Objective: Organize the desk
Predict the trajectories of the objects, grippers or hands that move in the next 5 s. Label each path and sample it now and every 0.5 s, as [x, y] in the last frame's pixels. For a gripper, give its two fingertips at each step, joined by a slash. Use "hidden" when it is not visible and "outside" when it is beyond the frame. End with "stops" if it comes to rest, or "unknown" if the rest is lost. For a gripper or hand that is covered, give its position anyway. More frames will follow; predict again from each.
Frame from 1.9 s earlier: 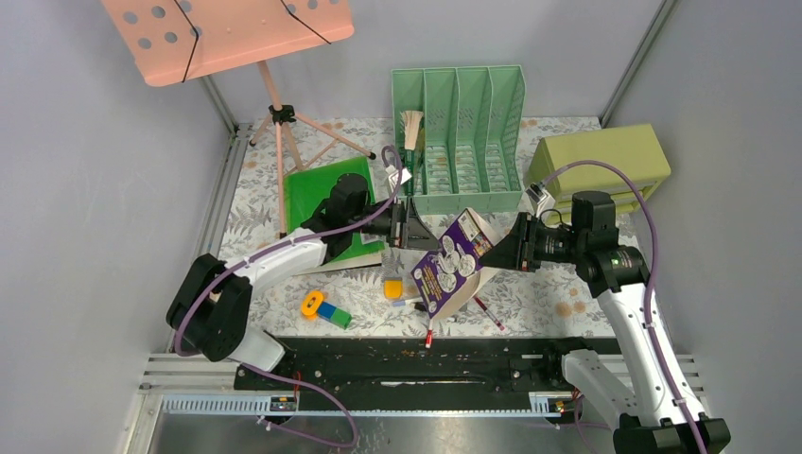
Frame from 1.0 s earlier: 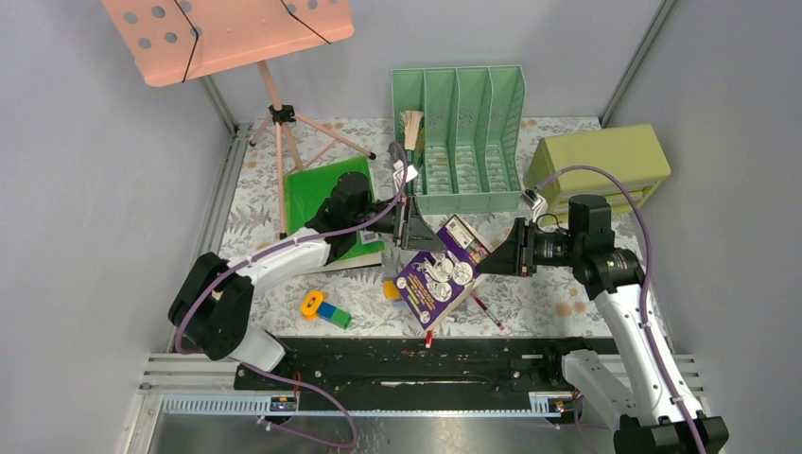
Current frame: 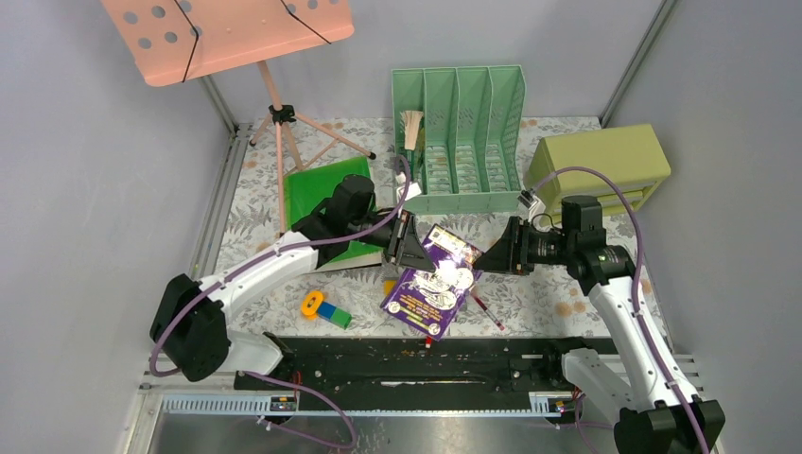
purple book: [432, 281] [411, 269] [409, 260] [417, 254] [411, 250] [409, 255] [419, 270] [425, 281] stops
robot's left gripper: [434, 267]/[436, 268] [408, 256]/[412, 258] [397, 247]/[401, 249] [407, 240]/[410, 241] [407, 239]/[409, 240] [397, 238]/[412, 246] [363, 226]/[390, 233] [380, 225]/[398, 235] [398, 246]/[408, 252] [403, 255]/[406, 258] [402, 256]/[404, 258]
robot's right gripper: [473, 265]/[480, 267] [472, 261]/[490, 264] [467, 255]/[477, 258] [447, 259]/[451, 259] [428, 253]/[428, 255] [429, 257]/[428, 257] [441, 271]/[441, 270] [448, 286]/[449, 284] stops

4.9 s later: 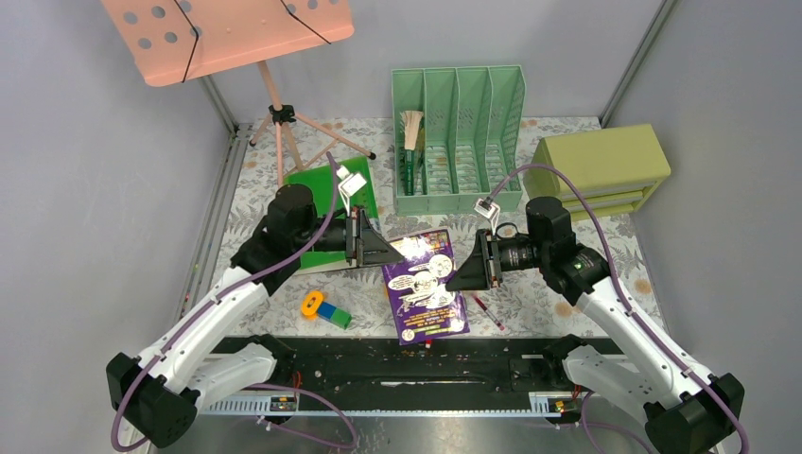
purple book: [425, 286] [422, 295] [410, 286] [390, 255] [380, 235] [370, 215] [368, 187] [368, 145] [378, 138] [388, 138] [393, 136]
robot's left gripper: [402, 256]/[404, 258] [402, 264]/[404, 266] [396, 265]/[399, 267] [355, 234]/[361, 236] [333, 218]/[340, 219] [343, 204]/[350, 205] [350, 176]/[357, 177] [350, 139]/[358, 139] [361, 131]/[369, 132] [371, 130]/[379, 130] [380, 128]/[387, 128]
robot's right gripper: [446, 285]/[447, 283] [442, 282]/[448, 273] [440, 276]/[452, 267] [457, 271]/[482, 263] [468, 265]/[497, 260] [471, 264]/[501, 259] [473, 264]/[502, 260] [475, 266]/[505, 263] [477, 270]/[506, 267] stops

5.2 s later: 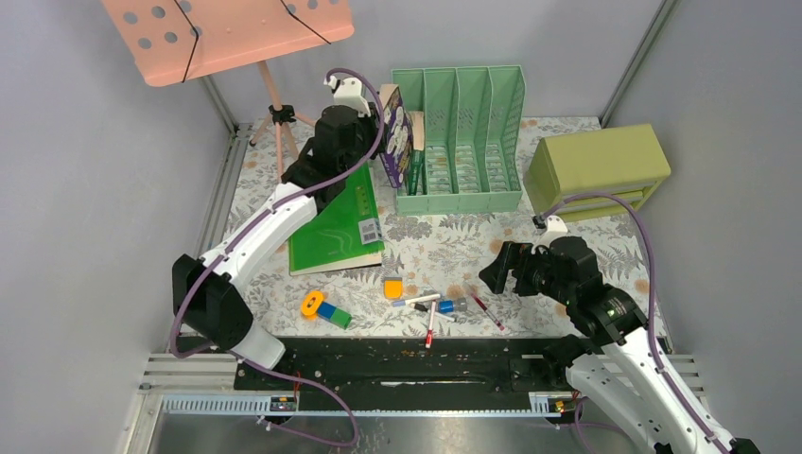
purple book: [395, 135] [397, 132] [400, 129] [400, 131] [401, 133] [403, 138] [405, 149] stops
robot's left gripper: [380, 126]/[387, 126] [383, 127]/[390, 126] [391, 115]/[398, 114] [390, 117]/[397, 116] [392, 121]/[399, 120] [395, 125]/[403, 124] [393, 120]/[411, 118] [383, 111]/[405, 108] [349, 145]/[373, 144] [334, 220]/[364, 220] [319, 270]/[350, 266]
robot's right gripper: [480, 273]/[511, 272] [481, 273]/[512, 272] [480, 273]/[511, 272] [480, 274]/[511, 273] [481, 273]/[512, 273] [481, 273]/[512, 273] [480, 274]/[511, 274] [479, 275]/[510, 275] [476, 271]/[507, 271] [468, 268]/[498, 270] [460, 269]/[489, 272]

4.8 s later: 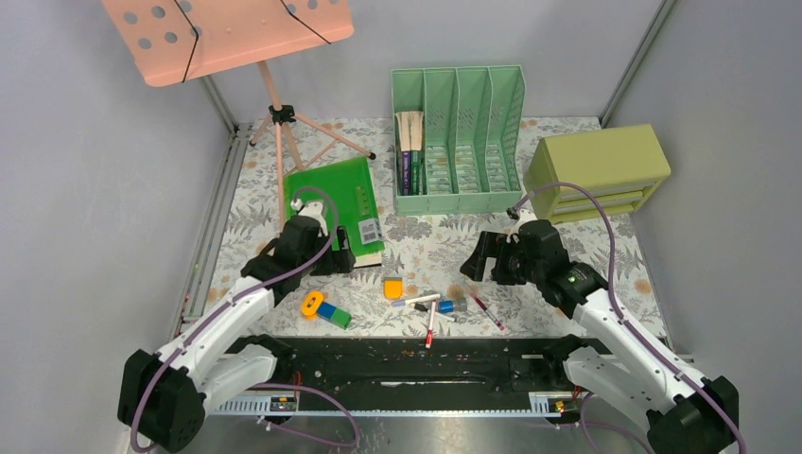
green plastic folder: [333, 213] [333, 213] [333, 213] [333, 213] [333, 213] [333, 213] [333, 213] [332, 212] [331, 211] [327, 211] [337, 238]
orange, blue and green toy blocks: [325, 310] [325, 310] [325, 310] [325, 310] [325, 310] [325, 310] [325, 310] [325, 310] [325, 310] [325, 310] [333, 327]
robot's left gripper: [323, 260]/[354, 258] [316, 273]/[347, 267] [305, 267]/[334, 256] [281, 264]/[304, 250] [276, 268]/[291, 254] [282, 266]/[292, 254] [287, 261]/[291, 255] [288, 257]/[290, 254] [288, 256]/[290, 254] [287, 258]/[293, 250] [279, 254]/[291, 239]
robot's right gripper: [461, 268]/[491, 271] [459, 271]/[488, 274] [445, 278]/[472, 284] [423, 262]/[447, 268] [396, 242]/[421, 247] [383, 240]/[407, 244] [373, 240]/[390, 243] [368, 236]/[380, 239] [367, 236]/[374, 238] [364, 236]/[370, 238] [382, 258]/[387, 259]

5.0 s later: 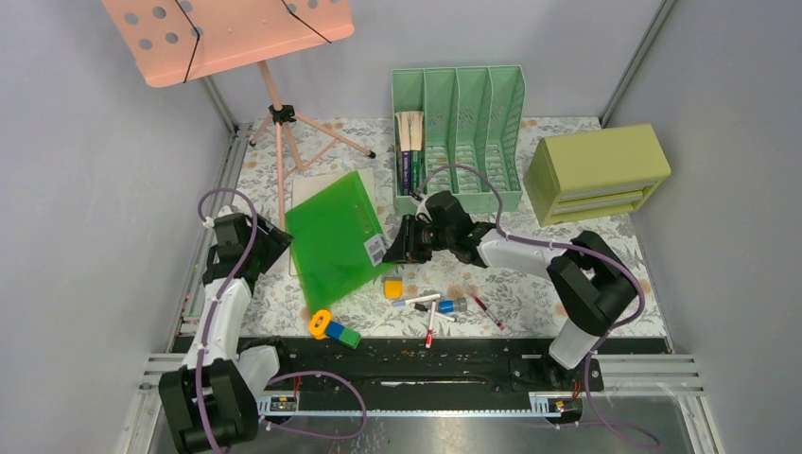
green plastic folder: [338, 241] [345, 243] [356, 245] [367, 263] [363, 255] [361, 248] [363, 242] [376, 216] [400, 202] [413, 203] [409, 215]
robot's left gripper: [278, 252]/[291, 237] [289, 231]/[303, 217] [294, 228]/[307, 215] [313, 273]/[320, 265] [324, 277]/[328, 271] [324, 276]/[328, 271] [318, 268]/[325, 259] [307, 220]/[320, 209] [284, 211]/[306, 197] [304, 211]/[322, 199] [353, 236]/[362, 221]
robot's right gripper: [384, 259]/[389, 260] [390, 249]/[395, 250] [407, 241]/[410, 242] [426, 264]/[428, 265] [415, 258]/[420, 262] [404, 255]/[408, 259] [408, 256]/[408, 256] [415, 239]/[415, 239] [447, 228]/[447, 228] [459, 237]/[459, 237] [460, 247]/[460, 247]

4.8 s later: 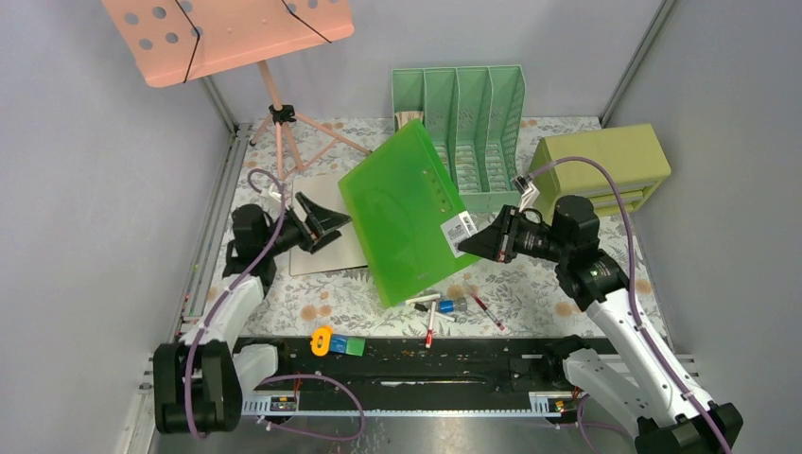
green plastic folder: [410, 213] [407, 219] [396, 222] [396, 233] [381, 258] [387, 268] [390, 278] [391, 278] [394, 284] stops
robot's left gripper: [340, 232]/[350, 217] [360, 225]/[365, 214] [363, 213]/[363, 213] [363, 217]/[363, 217] [357, 236]/[357, 236] [359, 247]/[359, 247] [364, 258]/[364, 257] [364, 258]/[364, 258] [364, 263]/[364, 263] stops
robot's right gripper: [459, 245]/[459, 245] [459, 253]/[459, 253] [457, 257]/[457, 257] [452, 260]/[467, 260] [454, 264]/[474, 267] [450, 250]/[466, 254] [443, 232]/[447, 239] [444, 225]/[443, 229] [448, 225]/[455, 233] [451, 222]/[447, 228] [453, 231]/[449, 238]

